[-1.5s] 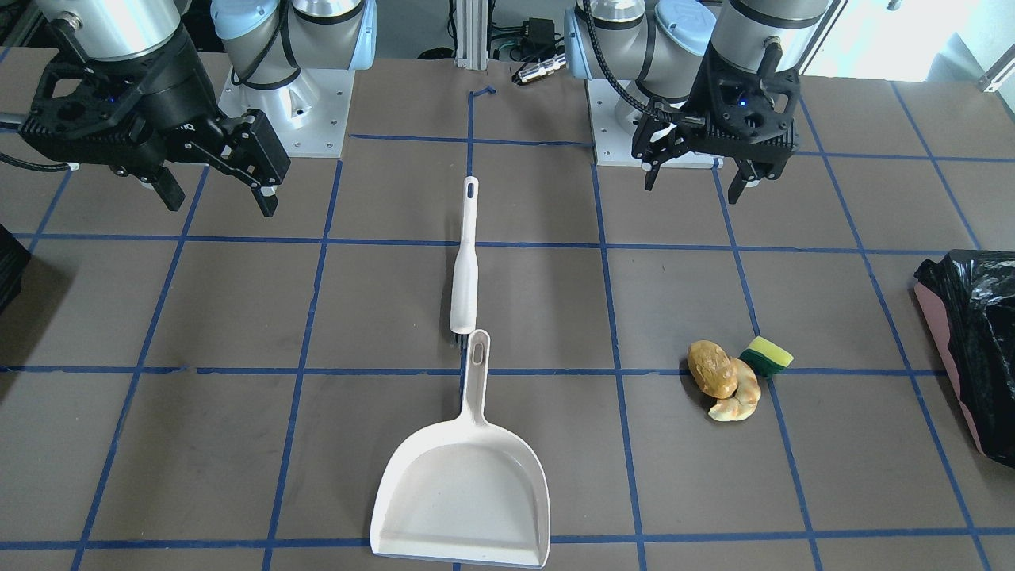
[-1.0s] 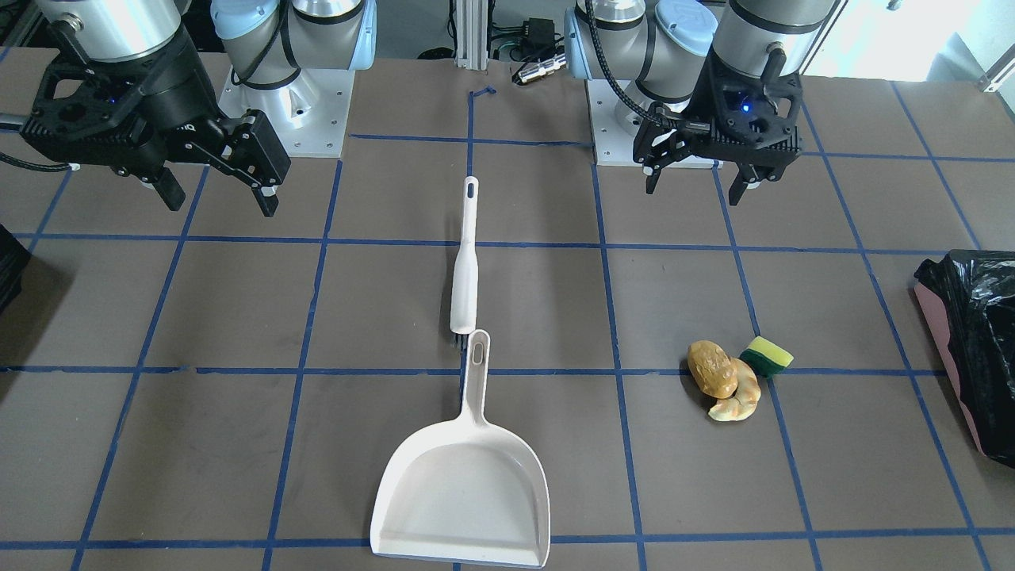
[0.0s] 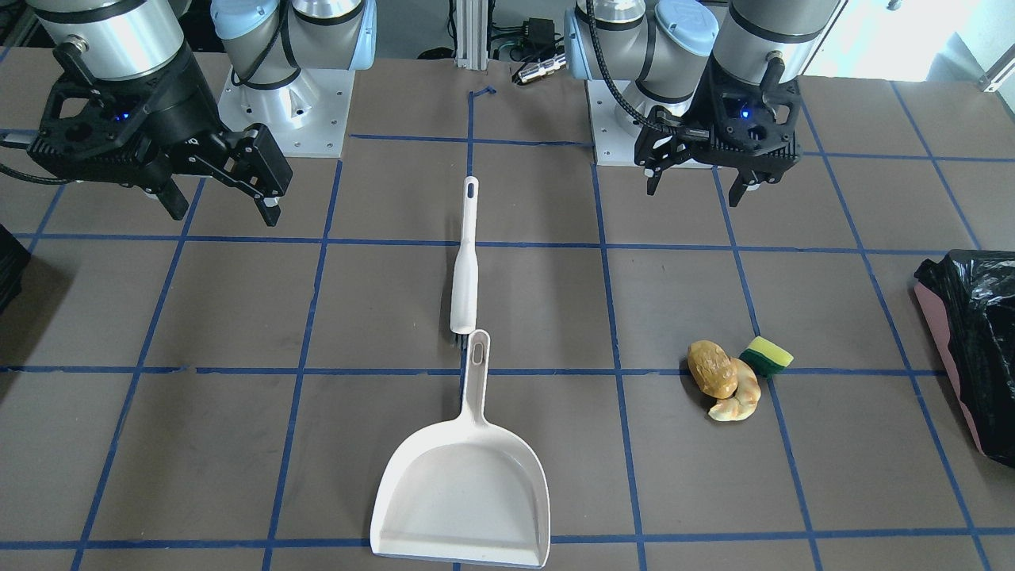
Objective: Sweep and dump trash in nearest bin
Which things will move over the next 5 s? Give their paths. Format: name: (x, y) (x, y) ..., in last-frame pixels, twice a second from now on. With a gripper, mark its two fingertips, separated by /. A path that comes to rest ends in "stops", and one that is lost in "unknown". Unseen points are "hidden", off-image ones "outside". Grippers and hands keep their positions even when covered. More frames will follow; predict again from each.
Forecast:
white dustpan: (462, 477) (462, 477) (462, 477) (462, 477) (462, 477) (462, 477) (462, 477) (462, 477) (462, 477) (468, 480) (483, 485)
robot's left gripper: (728, 200)/(653, 190) (725, 200)/(652, 190) (725, 201)/(651, 190) (724, 210)/(651, 201) (719, 265)/(645, 257) (673, 316)/(601, 307) (609, 383)/(536, 375) (535, 405)/(466, 399) (515, 385)/(457, 379) (498, 373)/(445, 365) (485, 369)/(460, 365)
robot's right gripper: (270, 219)/(184, 213) (270, 219)/(184, 213) (271, 219)/(185, 212) (271, 217)/(186, 210) (277, 218)/(192, 212) (375, 199)/(302, 199) (455, 192)/(394, 192) (487, 209)/(432, 210) (488, 214)/(439, 214) (485, 213)/(441, 212) (476, 212)/(456, 211)

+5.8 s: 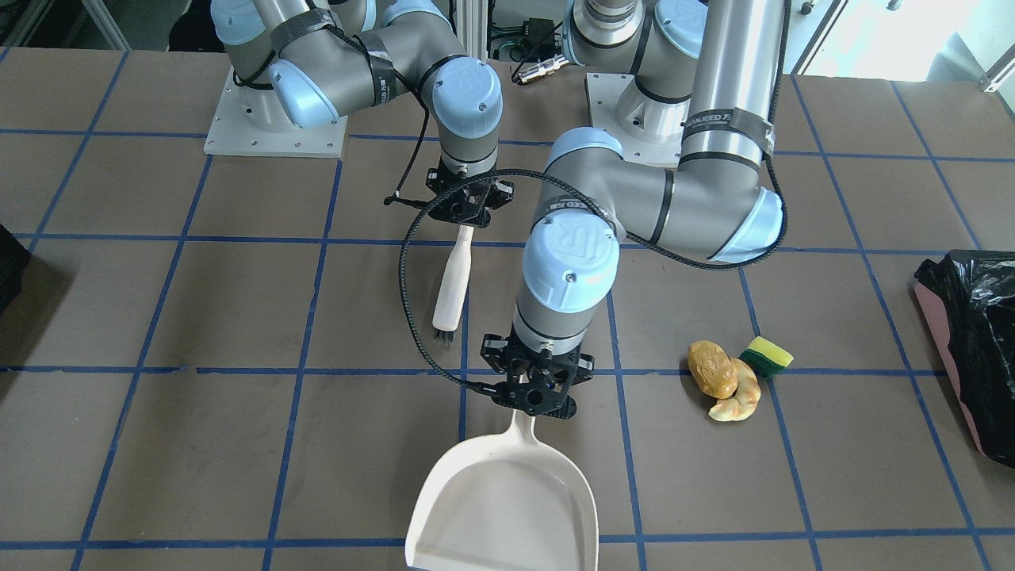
white hand brush: (455, 273) (460, 276) (465, 280) (483, 285) (503, 290) (549, 299) (598, 309) (635, 318) (655, 325) (674, 331) (685, 338)
white dustpan: (506, 493) (570, 485) (634, 476) (716, 436) (803, 389) (840, 372) (869, 361) (883, 356) (873, 363) (864, 369) (854, 367)
robot's left gripper: (537, 383)/(514, 378) (635, 390)/(612, 380) (713, 390)/(692, 375) (812, 379)/(795, 360) (913, 348)/(899, 328) (986, 322)/(975, 302) (1013, 323)/(1005, 303) (1000, 340)/(989, 320) (986, 351)/(976, 331) (983, 351)/(973, 331) (970, 350)/(961, 331)
robot's right gripper: (477, 211)/(462, 208) (483, 219)/(470, 213) (503, 226)/(490, 219) (535, 229)/(522, 221) (552, 233)/(539, 225) (589, 248)/(576, 240) (649, 255)/(635, 248) (680, 255)/(665, 248) (701, 262)/(687, 255) (713, 273)/(699, 266) (718, 276)/(703, 270)

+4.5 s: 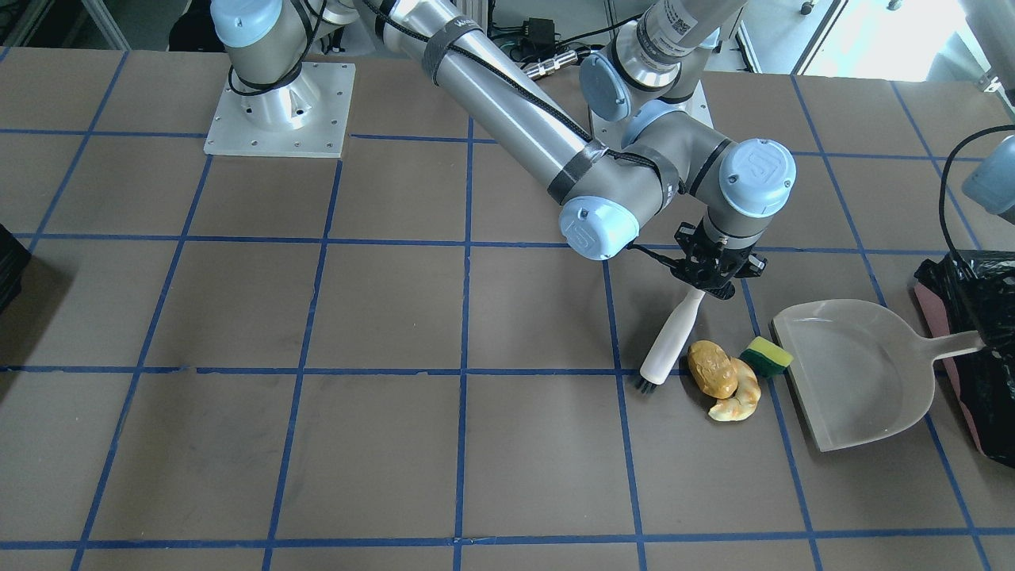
white hand brush: (676, 332) (686, 339) (724, 343) (764, 347) (769, 349) (722, 350) (676, 350) (585, 335) (515, 311) (477, 287) (463, 279)
white dustpan: (863, 370) (853, 367) (849, 367) (847, 368) (844, 369) (841, 370) (838, 372) (828, 370) (838, 354) (866, 329) (903, 314)
brown potato-shaped lump: (712, 368) (715, 369) (755, 367) (799, 365) (824, 364) (824, 366) (823, 369) (815, 366) (826, 349) (856, 325) hidden
pale curved croissant: (737, 395) (737, 395) (773, 400) (812, 406) (834, 409) (832, 408) (830, 408) (820, 406) (829, 391) (857, 367) hidden
yellow and green sponge: (768, 355) (768, 355) (780, 345) (793, 333) (800, 328) (798, 332) (797, 335) (786, 332) (794, 316) (822, 291) (870, 284)
robot's left gripper: (983, 351)/(973, 331) (969, 350)/(960, 331) (964, 351)/(955, 331) (960, 351)/(951, 332) (953, 352)/(944, 333) (953, 352)/(945, 333) (952, 355)/(943, 335) (939, 356)/(929, 337) (929, 344)/(919, 324) (965, 320)/(956, 300) outside
robot's right gripper: (714, 273)/(700, 266) (718, 276)/(704, 271) (729, 276)/(713, 274) (733, 276)/(718, 279) (738, 276)/(725, 285) (725, 271)/(711, 277) (672, 264)/(657, 268) (578, 256)/(561, 256) (497, 224)/(481, 224) (484, 211)/(469, 209) (481, 206)/(466, 203)

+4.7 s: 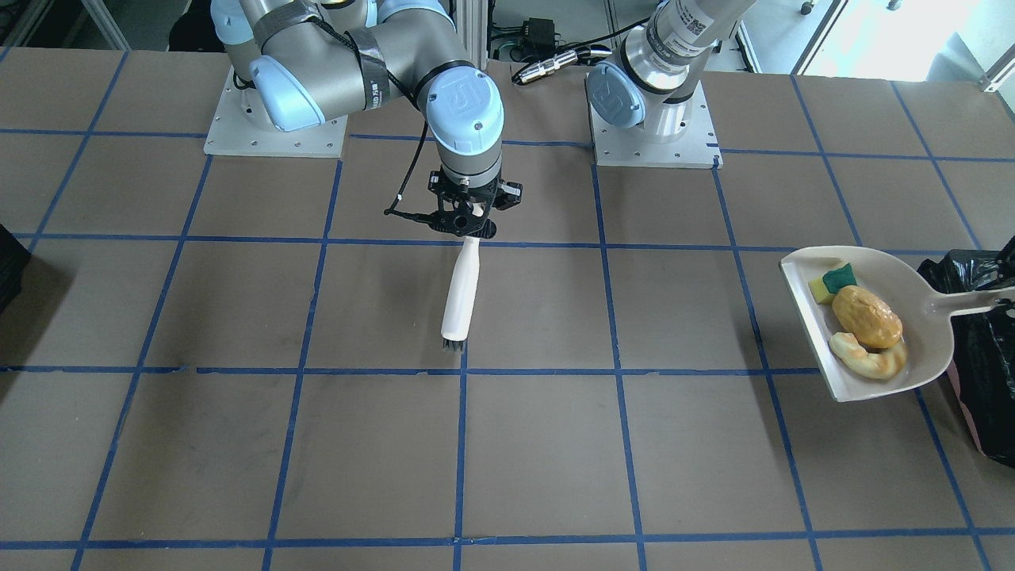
white dustpan: (877, 320) (918, 311) (960, 302) (1001, 292) hidden hidden hidden hidden hidden hidden hidden
yellow and green sponge: (833, 282) (892, 284) (951, 287) (1010, 289) hidden hidden hidden hidden hidden hidden hidden
robot's left gripper: (989, 313)/(980, 293) outside outside outside outside outside outside outside outside outside outside
robot's right gripper: (484, 209)/(469, 207) (480, 205)/(465, 202) (482, 213)/(467, 210) (483, 215)/(468, 213) (482, 218)/(467, 216) (487, 221)/(466, 218) (492, 230)/(469, 228) (517, 214)/(485, 213) (511, 153)/(452, 151) (496, 132)/(421, 129) (393, 160)/(307, 160)

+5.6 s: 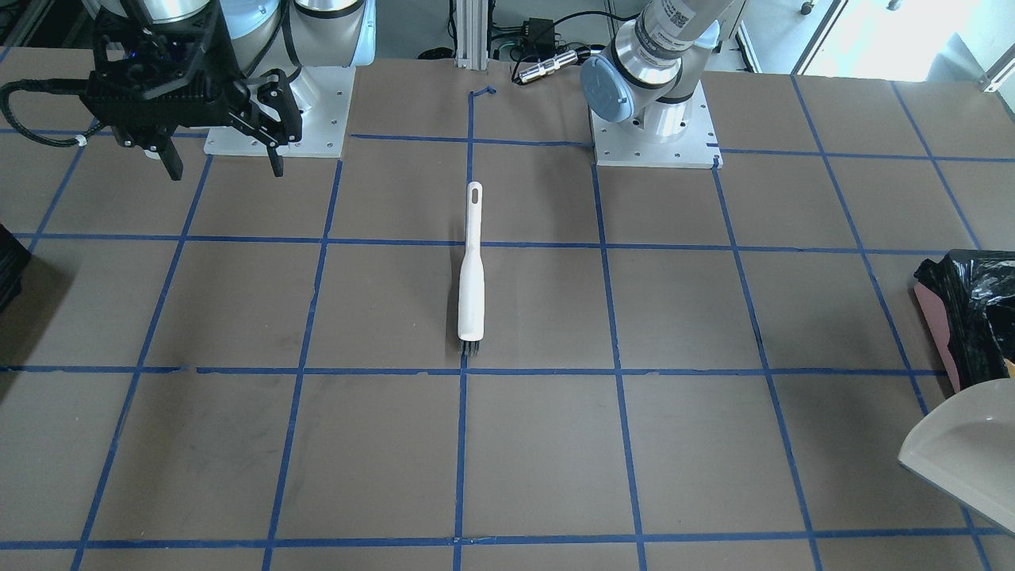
white dustpan: (983, 450) (935, 463) (886, 475) (790, 478) (663, 471) (557, 470) (479, 478) (456, 483) (433, 487) stops
robot's left gripper: outside outside (943, 370)/(912, 359) (826, 361)/(797, 353) (682, 342)/(655, 335) (595, 342)/(571, 336) (518, 356)/(494, 350) (484, 371)/(461, 365) (476, 378)/(454, 372) (477, 381)/(455, 375) (490, 380)/(443, 370)

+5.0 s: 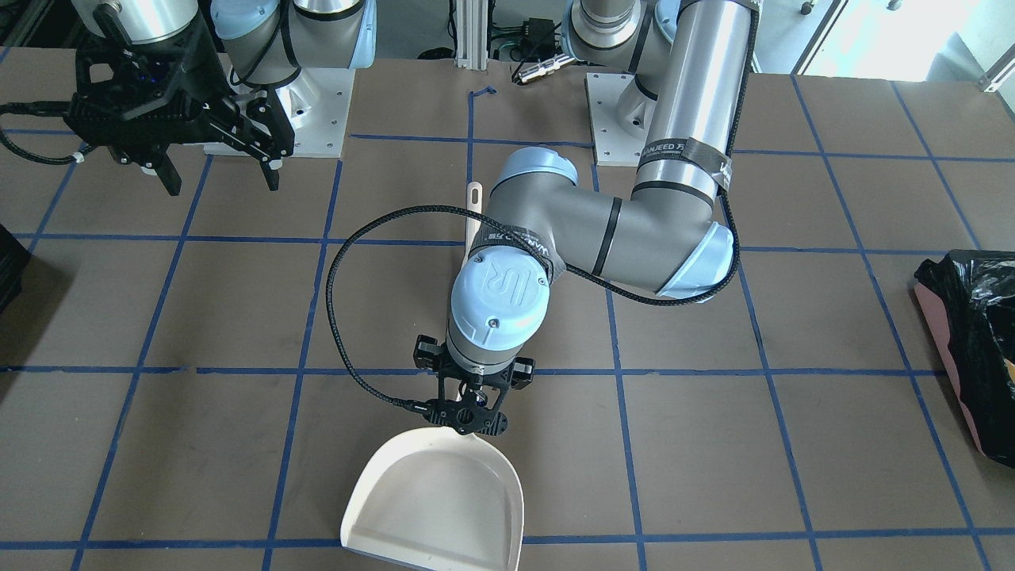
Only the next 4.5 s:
robot's left gripper: (488, 380)/(445, 371) (515, 377)/(449, 365) (594, 360)/(524, 355) (658, 321)/(585, 323) (694, 255)/(619, 261) (704, 197)/(626, 199) (722, 168)/(645, 164) (738, 163)/(662, 161) stops

